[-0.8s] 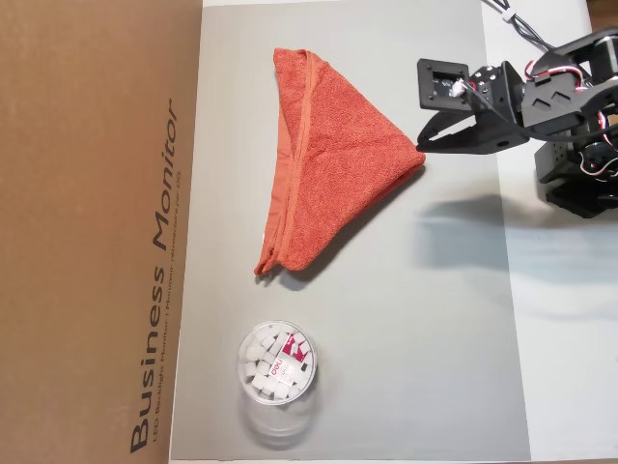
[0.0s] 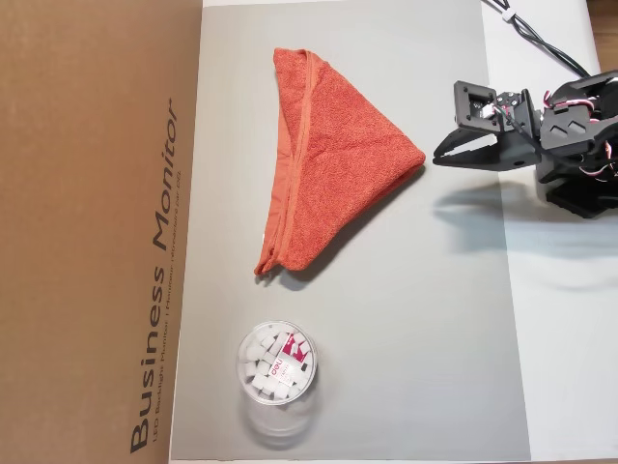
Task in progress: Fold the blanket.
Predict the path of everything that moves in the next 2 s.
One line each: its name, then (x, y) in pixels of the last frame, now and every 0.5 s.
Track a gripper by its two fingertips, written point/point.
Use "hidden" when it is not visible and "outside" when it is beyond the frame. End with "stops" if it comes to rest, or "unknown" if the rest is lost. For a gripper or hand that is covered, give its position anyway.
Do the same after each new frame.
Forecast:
black robot gripper: (433, 161)/(434, 156) (432, 176)/(433, 170) (446, 181)/(447, 175) (463, 187)/(464, 181) (463, 187)/(464, 181)

